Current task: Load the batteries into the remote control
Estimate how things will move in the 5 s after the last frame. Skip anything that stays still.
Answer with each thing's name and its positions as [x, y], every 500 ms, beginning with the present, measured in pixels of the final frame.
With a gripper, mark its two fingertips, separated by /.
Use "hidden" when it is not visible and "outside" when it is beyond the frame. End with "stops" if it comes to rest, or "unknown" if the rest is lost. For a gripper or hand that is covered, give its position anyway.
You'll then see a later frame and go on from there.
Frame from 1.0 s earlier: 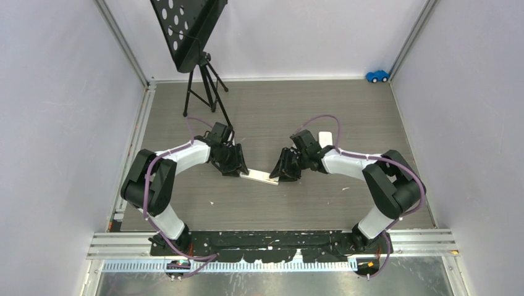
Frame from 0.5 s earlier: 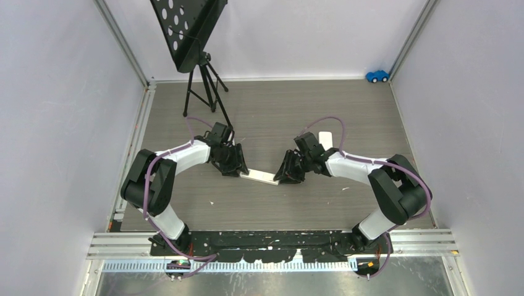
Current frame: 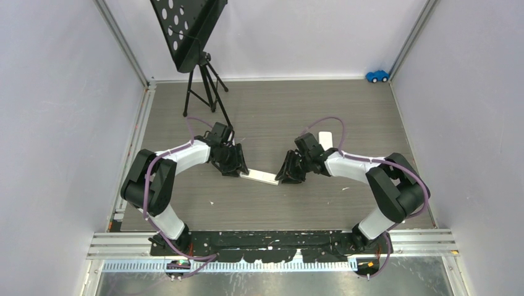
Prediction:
robot's left gripper: [239, 175]/[248, 172] [239, 175]/[248, 172] [239, 175]/[248, 172] [240, 175]/[249, 172] [240, 175]/[249, 172] [240, 175]/[249, 172] [241, 176]/[247, 173] [240, 175]/[248, 172] [226, 167]/[247, 160] [203, 164]/[226, 155] [195, 162]/[218, 151]
robot's right gripper: [276, 179]/[282, 182] [279, 180]/[280, 181] [276, 179]/[283, 182] [277, 179]/[279, 180] [279, 179]/[282, 181] [279, 179]/[281, 180] [278, 180]/[278, 180] [277, 179]/[279, 180] [265, 170]/[282, 168] [253, 178]/[268, 165] [259, 180]/[266, 173]

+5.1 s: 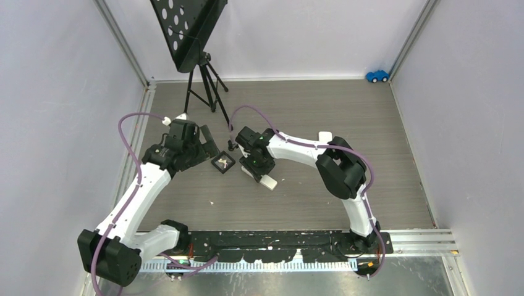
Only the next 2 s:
white remote control: [259, 177] [291, 156] [302, 149] stops
robot's left gripper: [195, 161]/[217, 151] [196, 161]/[218, 150] [196, 162]/[219, 152] [193, 161]/[216, 154] [170, 163]/[196, 156]
robot's right gripper: [259, 179]/[266, 173] [288, 158]/[297, 156] [299, 150]/[308, 151] [297, 146]/[315, 149] [359, 136]/[381, 145]

